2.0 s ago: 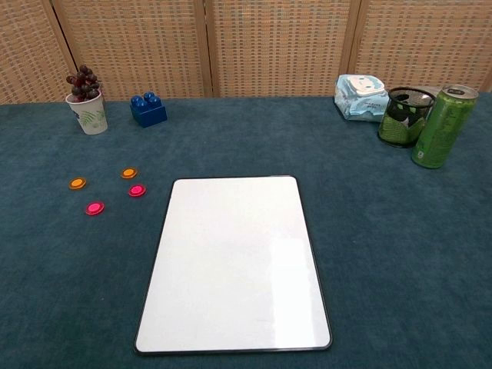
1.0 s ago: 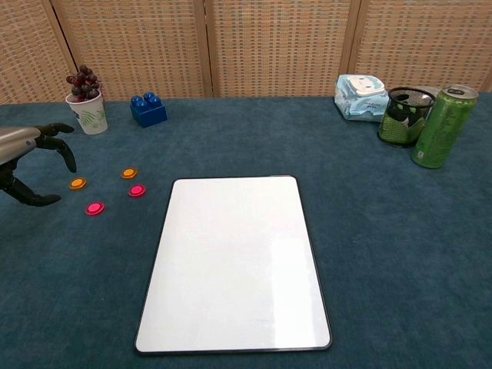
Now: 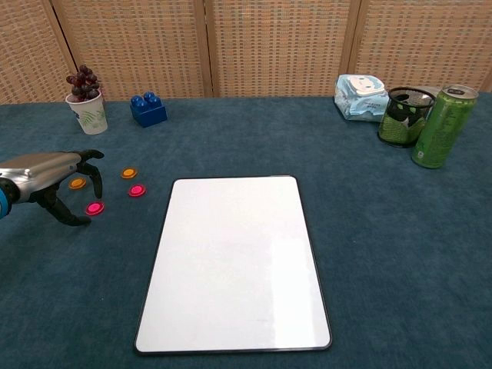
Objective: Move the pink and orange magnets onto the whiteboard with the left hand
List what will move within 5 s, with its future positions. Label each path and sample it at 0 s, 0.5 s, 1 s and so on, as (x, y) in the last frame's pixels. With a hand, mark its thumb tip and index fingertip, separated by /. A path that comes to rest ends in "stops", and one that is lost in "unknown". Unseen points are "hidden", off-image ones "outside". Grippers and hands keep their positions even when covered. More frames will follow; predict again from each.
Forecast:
pink round magnet: (95, 208) (95, 205) (93, 199) (125, 188) (161, 195) (176, 198) stops
pink round magnet: (137, 190) (137, 190) (137, 190) (137, 190) (137, 190) (137, 190) (137, 190) (137, 189) (148, 183) (191, 183) (216, 197)
left robot hand: (90, 220)/(99, 197) (98, 214)/(105, 201) (96, 209)/(101, 194) (131, 197)/(138, 172) (175, 196)/(192, 148) (160, 196)/(177, 155) (132, 198)/(144, 175) (136, 199)/(143, 183) (148, 192)/(154, 178) (189, 191)/(200, 160) (200, 195)/(220, 137)

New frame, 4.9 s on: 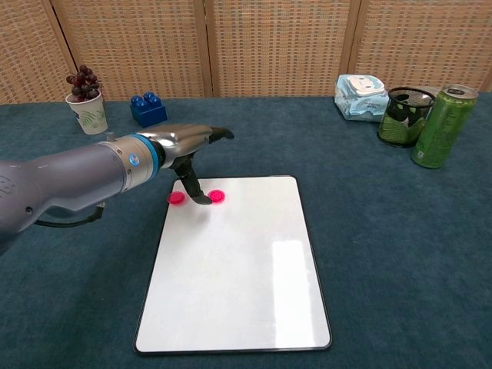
orange round magnet: hidden (129, 173) (129, 173) (129, 173) (129, 173) (138, 165) (169, 180) (181, 205) (175, 211) stops
left robot hand: (211, 201)/(233, 137) (154, 170)/(167, 137) (125, 172)/(133, 151) (125, 178)/(131, 158) (130, 181)/(132, 167) (138, 173)/(141, 160) (168, 189)/(176, 174) (178, 215)/(188, 200) (175, 221)/(181, 204) (152, 195)/(176, 142) (73, 181)/(90, 145)

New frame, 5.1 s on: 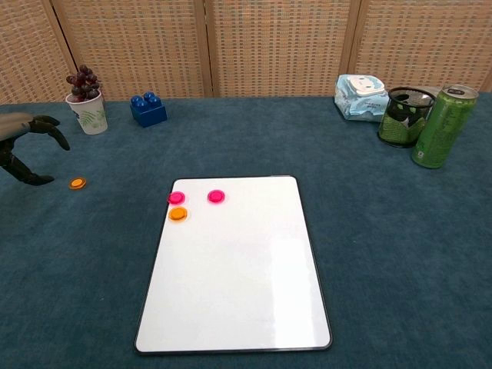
orange round magnet: (78, 183) (78, 183) (78, 183) (78, 183) (76, 185) (74, 184) (104, 161) (208, 187) (219, 204) (219, 208) (220, 212)
left robot hand: (54, 178)/(68, 149) (58, 184)/(70, 163) (73, 190)/(84, 170) (75, 192)/(84, 172) (76, 193)/(80, 179) (73, 192)/(77, 178) (103, 169)/(108, 155) (205, 196)/(212, 181) (218, 214)/(224, 198) (217, 217)/(223, 201) (217, 222)/(234, 186)

